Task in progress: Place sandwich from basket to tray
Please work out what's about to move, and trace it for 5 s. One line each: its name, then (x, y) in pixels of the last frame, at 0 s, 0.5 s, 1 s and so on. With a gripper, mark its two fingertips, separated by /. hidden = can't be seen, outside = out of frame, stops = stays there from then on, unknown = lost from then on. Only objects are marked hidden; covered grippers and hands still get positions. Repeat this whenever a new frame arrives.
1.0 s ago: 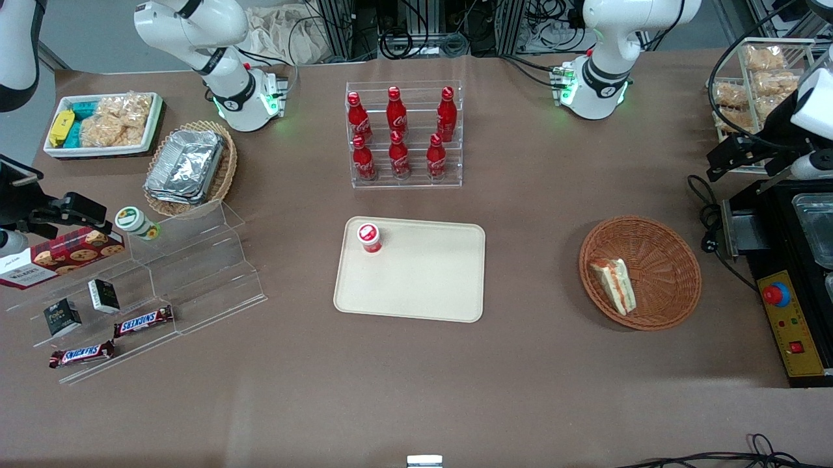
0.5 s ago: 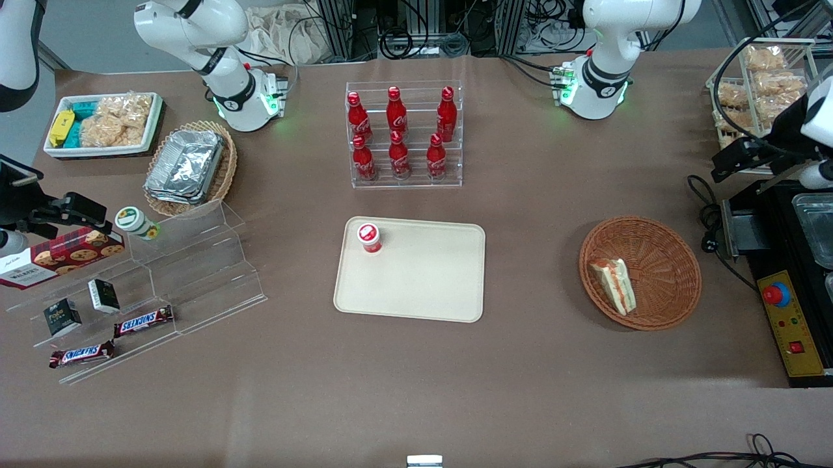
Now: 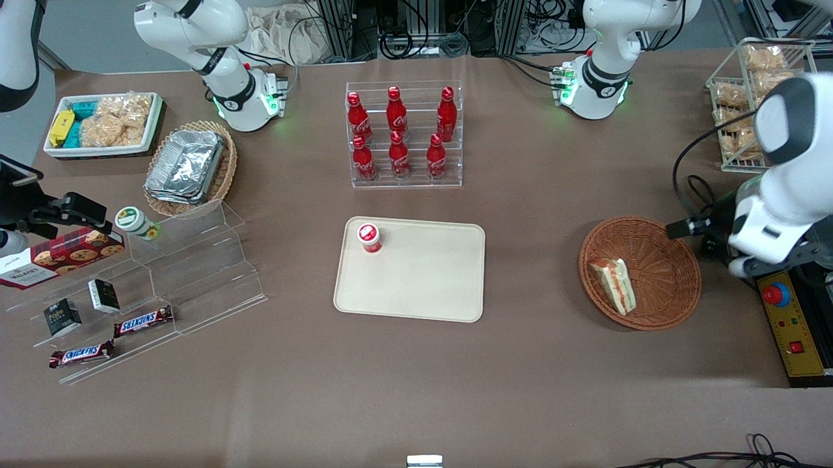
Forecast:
wrapped triangular sandwich: (614, 283) (614, 283) (614, 283) (614, 283) (641, 281) (654, 239) (598, 208) (522, 217) hidden hidden (453, 269)
gripper: (672, 241)/(714, 229) (614, 285)/(648, 270) (602, 291)/(635, 276) (606, 288)/(624, 280) (636, 280)/(642, 278) (668, 227)/(676, 225) (583, 180)/(591, 177) (493, 221)/(500, 219) (453, 259)/(458, 257) (447, 266)/(457, 262) (439, 274)/(469, 260)

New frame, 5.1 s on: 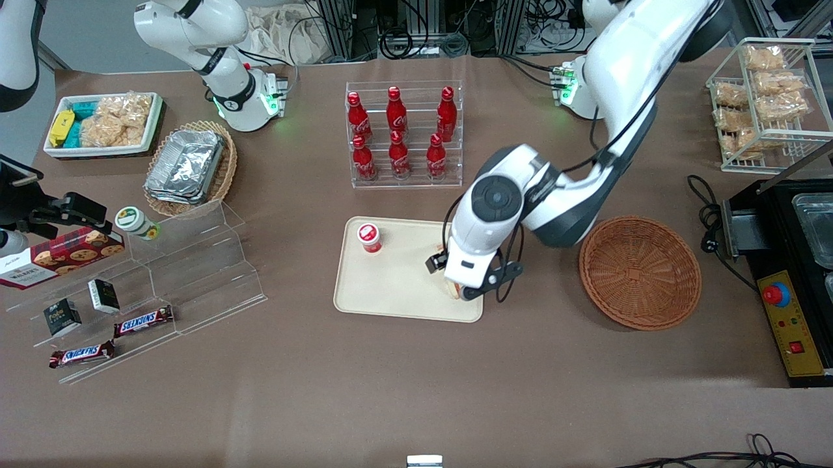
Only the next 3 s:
gripper: (441, 274)/(474, 256) (519, 256)/(554, 226) (595, 248)/(635, 222) (667, 235)/(714, 218) (716, 204)/(766, 194) (717, 194)/(765, 183) (722, 192)/(772, 181)

